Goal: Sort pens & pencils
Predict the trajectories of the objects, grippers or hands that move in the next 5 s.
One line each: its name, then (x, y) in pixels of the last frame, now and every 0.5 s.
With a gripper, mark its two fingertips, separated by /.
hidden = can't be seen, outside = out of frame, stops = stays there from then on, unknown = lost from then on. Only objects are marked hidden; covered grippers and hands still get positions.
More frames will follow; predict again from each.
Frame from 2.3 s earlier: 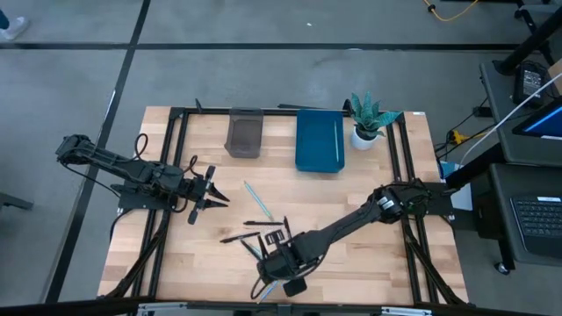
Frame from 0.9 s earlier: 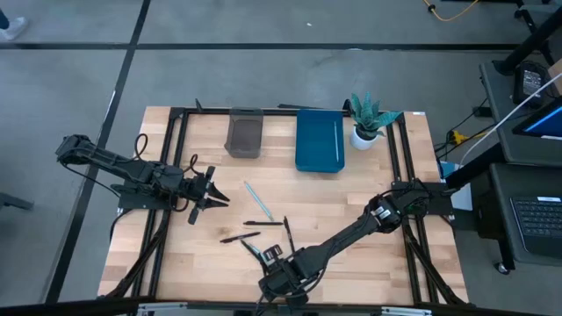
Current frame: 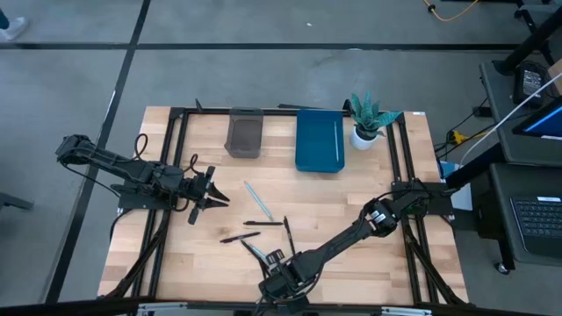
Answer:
light blue pencil: (273, 286) (273, 286) (273, 286) (273, 286) hidden hidden hidden hidden hidden hidden (304, 145)
robot's right gripper: (282, 288)/(279, 281) (281, 283)/(280, 281) (280, 281)/(279, 280) (279, 282)/(278, 280) (277, 276)/(276, 274) (277, 264)/(276, 263) (279, 248)/(278, 247) (276, 226)/(276, 225) (278, 202)/(278, 200) (287, 175)/(287, 173) (296, 144)/(297, 143)

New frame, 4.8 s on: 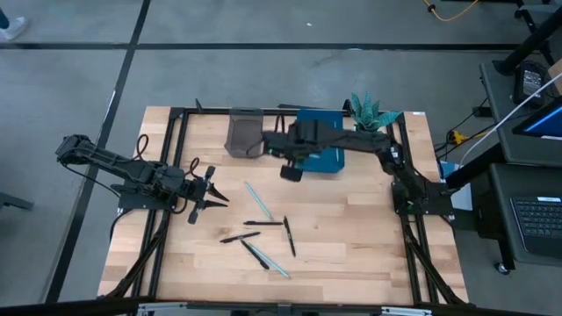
light blue pencil: (302, 153) (306, 133) (312, 132) (316, 133) (319, 135) (319, 138) (319, 141) stops
robot's left gripper: (229, 202)/(228, 206) (229, 203)/(228, 206) (229, 203)/(227, 206) (229, 203)/(227, 206) (229, 203)/(227, 206) (229, 202)/(228, 206) (230, 202)/(229, 205) (230, 202)/(229, 205) (231, 199)/(230, 202) (233, 190)/(232, 194) (233, 189)/(233, 193)
robot's right gripper: (293, 153)/(293, 151) (300, 134)/(301, 133) (309, 132)/(309, 131) (316, 135)/(317, 134) (319, 138)/(319, 137) (320, 142)/(321, 141) (318, 138)/(318, 137) (316, 140)/(318, 138) (313, 138)/(315, 136) (301, 142)/(302, 139) (292, 136)/(293, 133)

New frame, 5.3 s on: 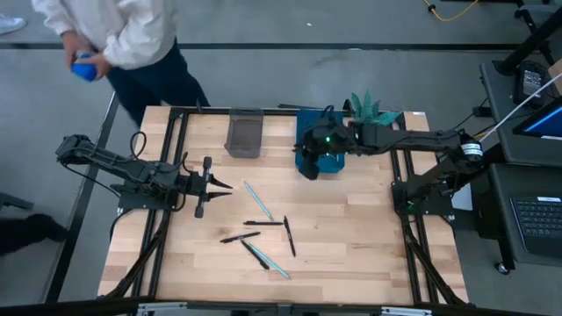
robot's left gripper: (233, 190)/(233, 193) (233, 195)/(232, 198) (237, 188)/(236, 191) (246, 188)/(245, 191) (244, 186)/(243, 188) (246, 189)/(244, 192) (250, 187)/(249, 190) (252, 191)/(250, 193) (253, 194)/(252, 196) stops
robot's right gripper: (293, 151)/(294, 147) (296, 175)/(298, 171) (298, 176)/(299, 171) (305, 167)/(307, 163) (317, 165)/(319, 162) (326, 191)/(326, 188) stops

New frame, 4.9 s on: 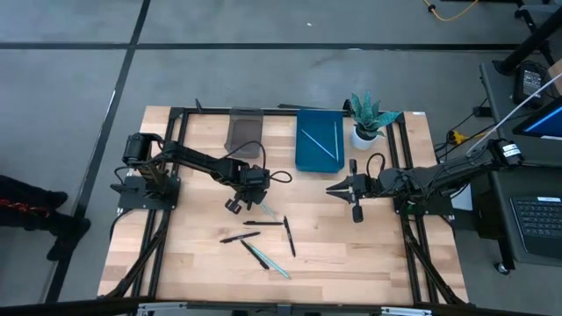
light blue pencil: (259, 201) (260, 200) (263, 199) (265, 198) (267, 196) (269, 192) (272, 181) (275, 171) (281, 169) (287, 169) (293, 171)
robot's left gripper: (253, 195)/(251, 197) (252, 197)/(252, 197) (256, 197)/(256, 198) (254, 197)/(254, 197) (257, 193)/(257, 193) (259, 188)/(259, 188) (263, 177)/(263, 178) (271, 166)/(271, 167) (278, 165)/(278, 166) (282, 168)/(282, 169) (290, 170)/(290, 170)
robot's right gripper: (326, 193)/(326, 190) (326, 193)/(326, 190) (326, 193)/(326, 190) (326, 193)/(326, 190) (326, 193)/(326, 190) (326, 193)/(326, 190) (326, 193)/(326, 190) (326, 191)/(325, 189) (318, 186)/(318, 183) (314, 179)/(314, 174) (302, 176)/(303, 167)

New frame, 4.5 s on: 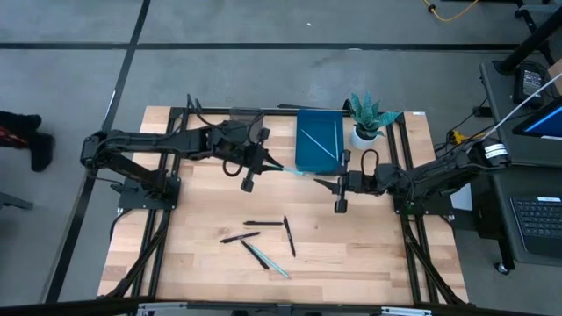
light blue pencil: (287, 169) (293, 171) (293, 173) (294, 172) (294, 172) (295, 172) (295, 172) (296, 171) (305, 165) (322, 152) (327, 139)
robot's left gripper: (282, 168)/(282, 169) (290, 170)/(290, 170) (291, 171)/(290, 172) (291, 171)/(291, 171) (290, 172)/(290, 172) (290, 172)/(290, 172) (289, 172)/(289, 173) (285, 175)/(285, 175) (270, 172)/(270, 172) (262, 174)/(262, 175) (259, 177)/(259, 178)
robot's right gripper: (314, 179)/(314, 174) (302, 176)/(303, 167) (300, 175)/(301, 166) (300, 179)/(301, 170) (291, 180)/(292, 171) (291, 179)/(291, 173) (291, 171)/(291, 170) (291, 172)/(291, 170) (299, 166)/(299, 164) (316, 152)/(316, 150) (321, 138)/(322, 137)

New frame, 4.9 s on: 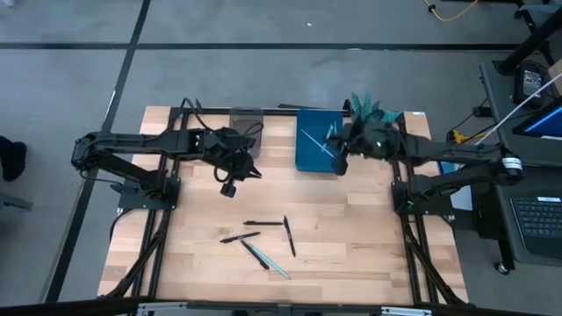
light blue pencil: (328, 138) (326, 141) (324, 145) (321, 147) (319, 149) (315, 152) stops
robot's left gripper: (261, 176)/(260, 177) (259, 174)/(259, 174) (259, 174)/(259, 174) (259, 174)/(259, 174) (259, 174)/(259, 175) (258, 175)/(258, 175) (258, 172)/(258, 173) (258, 178)/(258, 178) (256, 201)/(256, 201) (260, 204)/(257, 211) (263, 203)/(260, 209)
robot's right gripper: (321, 139)/(322, 138) (318, 140)/(319, 139) (319, 139)/(320, 138) (322, 144)/(323, 143) (318, 145)/(319, 144) (315, 143)/(317, 141) (306, 130)/(307, 128) (298, 132)/(299, 130) (295, 134)/(296, 132) (299, 138)/(300, 136) (312, 158)/(313, 155)

